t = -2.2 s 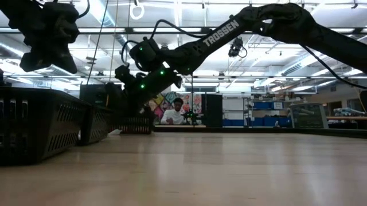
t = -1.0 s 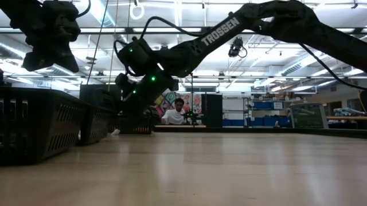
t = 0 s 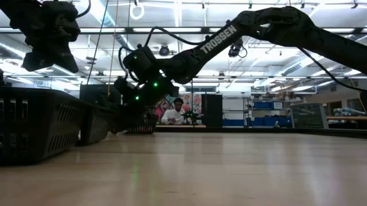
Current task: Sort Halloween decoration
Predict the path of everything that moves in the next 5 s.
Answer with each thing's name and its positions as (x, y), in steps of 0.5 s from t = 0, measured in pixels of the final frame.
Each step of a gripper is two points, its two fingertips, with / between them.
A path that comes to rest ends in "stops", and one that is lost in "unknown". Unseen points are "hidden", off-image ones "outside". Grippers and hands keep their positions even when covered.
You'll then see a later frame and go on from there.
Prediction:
robot's left gripper: (77, 71)/(77, 70) (75, 72)/(76, 71) (75, 72)/(75, 71) (75, 72)/(75, 71) (71, 74)/(71, 73) (79, 63)/(79, 62) (79, 60)/(79, 59) (75, 62)/(75, 61) (73, 62)/(74, 62) (73, 63)/(73, 62) (67, 68)/(67, 67)
robot's right gripper: (106, 129)/(117, 130) (112, 121)/(121, 122) (115, 125)/(123, 127) (109, 132)/(118, 134) (99, 131)/(108, 133) (84, 105)/(93, 108) (83, 90)/(92, 93) (78, 117)/(87, 118) (90, 133)/(99, 133) (89, 134)/(94, 133) (94, 126)/(97, 127)

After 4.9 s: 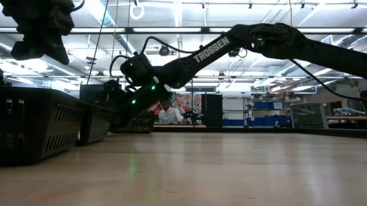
black slotted plastic basket: (131, 123) (131, 123) (131, 123) (131, 123) (131, 123) (131, 123) (132, 123) (132, 123) (134, 123) (137, 123) (139, 124)
robot's left gripper: (68, 63)/(68, 63) (56, 100)/(60, 99) (52, 114)/(61, 116) (63, 117)/(67, 120) (52, 121)/(52, 123) (55, 125)/(52, 128) (57, 127)/(53, 130) (50, 132)/(45, 135) (52, 134)/(48, 135) (52, 134)/(52, 134) (68, 130)/(67, 130)
robot's right gripper: (91, 132)/(93, 133) (138, 69)/(140, 71) (156, 40)/(156, 42) (148, 29)/(149, 32) (145, 23)/(145, 26) (143, 20)/(144, 23) (143, 19)/(143, 23) stops

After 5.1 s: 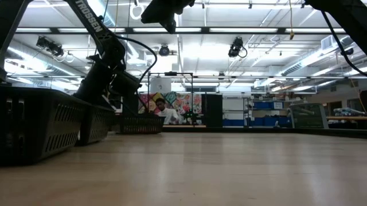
small white Halloween decoration: hidden hidden hidden hidden hidden hidden hidden hidden (87, 89) (77, 70) hidden
robot's left gripper: (67, 130)/(67, 130) (67, 126)/(64, 129) (65, 129)/(63, 131) (61, 132)/(60, 134) (61, 133)/(60, 134) (63, 133)/(63, 133) (79, 129)/(79, 129) (82, 120)/(82, 119) (90, 89)/(91, 85) (77, 74)/(77, 68) (66, 111)/(64, 107)
robot's right gripper: (142, 17)/(142, 20) (142, 16)/(142, 19) (141, 16)/(142, 19) (139, 13)/(139, 17) (139, 13)/(139, 17) (138, 13)/(139, 16) (139, 14)/(139, 18) (148, 26)/(149, 29) (163, 30)/(164, 33) (172, 27)/(173, 30) (174, 18)/(174, 20)

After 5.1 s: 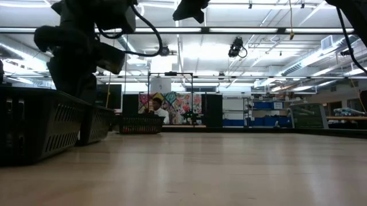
robot's left gripper: (72, 114)/(70, 111) (70, 89)/(62, 80) (6, 73)/outside outside outside outside outside outside outside outside outside
robot's right gripper: (173, 17)/(173, 19) (173, 17)/(174, 19) (169, 12)/(170, 14) (167, 6)/(168, 9) (166, 3)/(167, 6) (166, 3)/(167, 6) (164, 2)/(165, 5) (164, 3)/(165, 6) (164, 3)/(165, 5) (163, 1)/(163, 4) outside/(161, 0)

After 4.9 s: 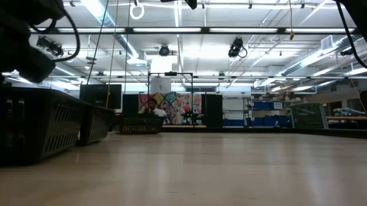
robot's left gripper: outside (54, 82)/(55, 81) (73, 92)/(77, 82) outside outside outside outside outside outside outside outside

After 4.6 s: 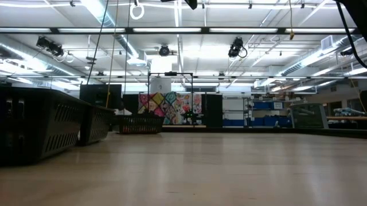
black slotted plastic basket: (33, 125) (33, 125) (33, 125) (33, 125) (33, 125) (35, 125) (36, 125) (49, 125) (56, 125) (58, 125) (60, 125)

